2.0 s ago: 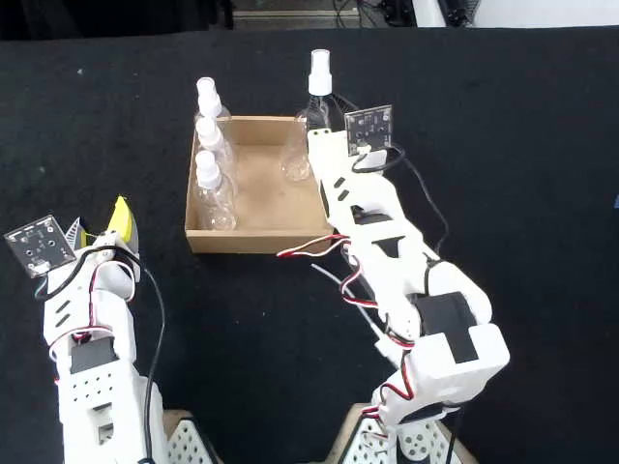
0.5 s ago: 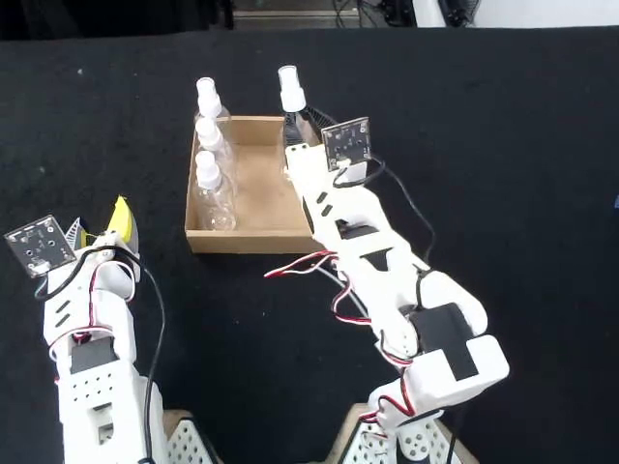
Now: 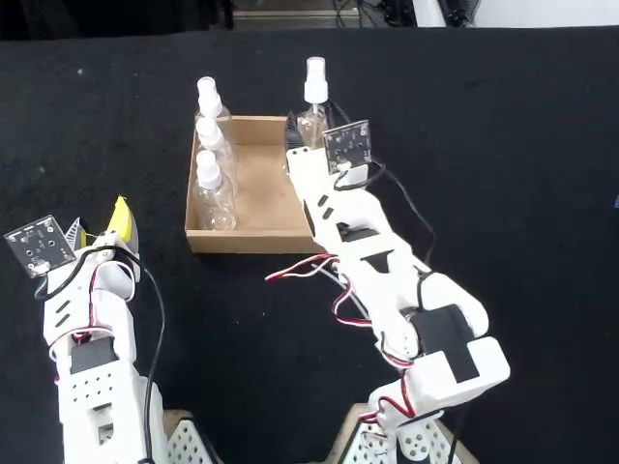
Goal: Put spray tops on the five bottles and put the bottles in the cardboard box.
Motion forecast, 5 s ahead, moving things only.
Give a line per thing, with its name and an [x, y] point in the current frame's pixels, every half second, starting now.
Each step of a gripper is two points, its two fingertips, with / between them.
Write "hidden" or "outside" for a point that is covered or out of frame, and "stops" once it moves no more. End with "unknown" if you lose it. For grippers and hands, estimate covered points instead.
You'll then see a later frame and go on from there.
clear bottle with white spray top: [308, 123] [305, 124] [310, 124] [306, 124] [305, 124] [300, 125] [294, 126] [294, 126] [297, 126] stops
right gripper: [291, 111]/[328, 101] [284, 114]/[322, 102] [286, 117]/[335, 102] [275, 121]/[326, 104] [271, 122]/[323, 104] [264, 125]/[316, 105] [257, 129]/[306, 107] [253, 131]/[305, 108] [251, 133]/[310, 108] [250, 134]/[314, 108] [247, 136]/[313, 108]

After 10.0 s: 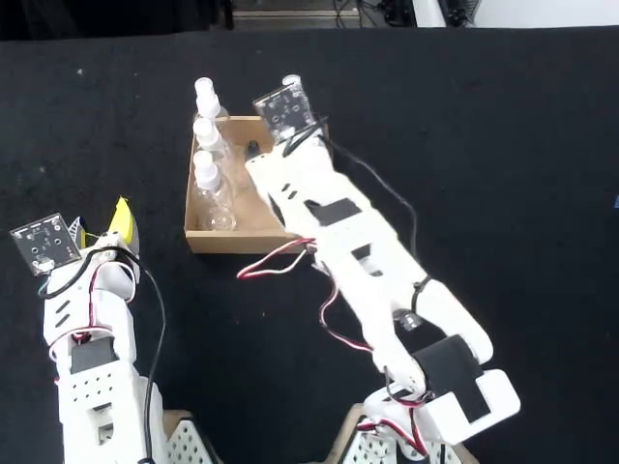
clear plastic bottle: [383, 279] hidden hidden hidden [383, 279] [382, 280] [381, 281] [431, 280] [472, 278] [478, 276] [467, 273]
right gripper: [252, 141]/[314, 114] [261, 132]/[324, 108] [269, 124]/[334, 102] [321, 162]/[383, 146] [372, 201]/[432, 189] [366, 246]/[422, 226] [360, 290]/[411, 263] [415, 282]/[464, 267] [462, 273]/[508, 271] [471, 263]/[514, 274] [459, 261]/[498, 278]

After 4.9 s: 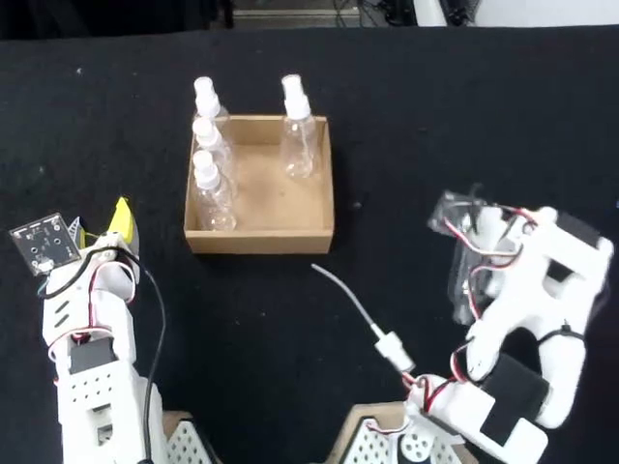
clear plastic bottle: [469, 274] [458, 269] [455, 261] [484, 285] [501, 299] hidden [526, 259] hidden hidden hidden hidden
left gripper: [78, 217]/[122, 197] [79, 217]/[122, 197] [79, 217]/[122, 197] [79, 217]/[122, 197] [79, 217]/[122, 197] [79, 217]/[122, 197] [83, 215]/[126, 197] [113, 190]/[163, 189] [148, 158]/[209, 178] [293, 229]/[331, 271] [375, 306]/[383, 350]
right gripper: [461, 263]/[501, 278] [451, 251]/[486, 277] [446, 246]/[476, 276] [468, 279]/[505, 283] [482, 302]/[522, 287] [484, 306]/[522, 290] [503, 265]/[542, 251] outside outside outside outside

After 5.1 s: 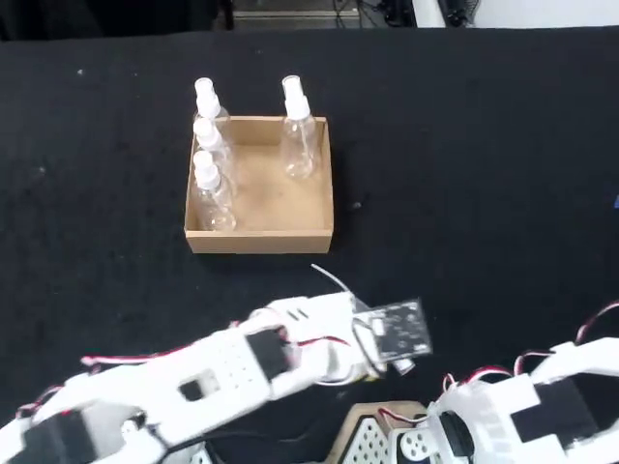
clear plastic bottle: hidden hidden hidden hidden hidden [565, 232] [481, 195] [362, 189] [315, 211] [309, 219] [309, 219]
white spray top with tube: [372, 327] [372, 327] hidden hidden hidden [302, 260] [234, 160] [188, 112] [230, 119] [303, 120] [295, 134]
left gripper: [385, 319]/[387, 362] [397, 340]/[404, 366] [394, 338]/[395, 360] [391, 335]/[385, 354] [380, 319]/[376, 337] [320, 253]/[336, 280] [218, 148]/[260, 166] [165, 97]/[218, 108] [205, 109]/[261, 119] [286, 100]/[332, 118] [276, 117]/[320, 135]
right gripper: outside outside outside outside outside [545, 220]/[588, 218] [454, 182]/[502, 180] [332, 179]/[385, 165] [282, 206]/[334, 183] [276, 217]/[327, 192] [276, 217]/[327, 192]

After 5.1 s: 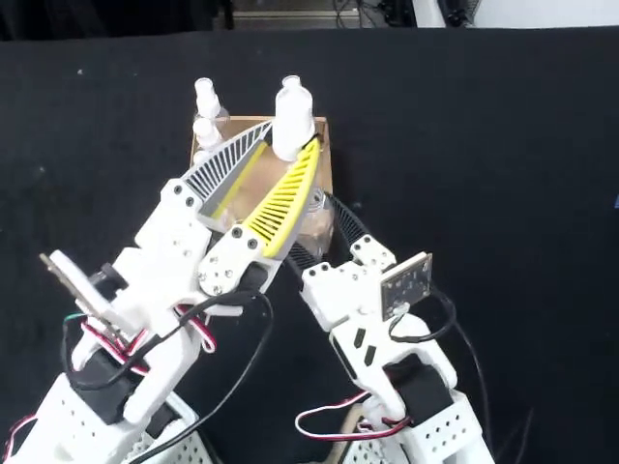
clear plastic bottle: [309, 219] [309, 219] [309, 219] [309, 219] [309, 219] [309, 219] [309, 219] [333, 220] [395, 207] [447, 192] [516, 199]
white spray top with tube: [294, 137] [292, 129] [298, 130] [296, 130] [317, 145] [335, 160] [321, 184] [339, 193] [403, 174] [458, 153] [535, 166]
left gripper: [274, 121]/[317, 138] [272, 109]/[318, 127] [280, 112]/[323, 130] [275, 110]/[321, 129] [302, 125]/[344, 147] [325, 138]/[362, 160] [281, 143]/[343, 171] [145, 150]/[205, 151] [67, 202]/[106, 183] [72, 215]/[110, 196] [73, 216]/[111, 197]
right gripper: [276, 217]/[327, 192] [276, 217]/[327, 192] [276, 217]/[327, 192] [276, 217]/[327, 192] [276, 217]/[327, 192] [276, 217]/[327, 192] [276, 217]/[327, 192] [304, 207]/[358, 190] [366, 189]/[423, 179] [421, 167]/[473, 167] [498, 175]/[543, 183]

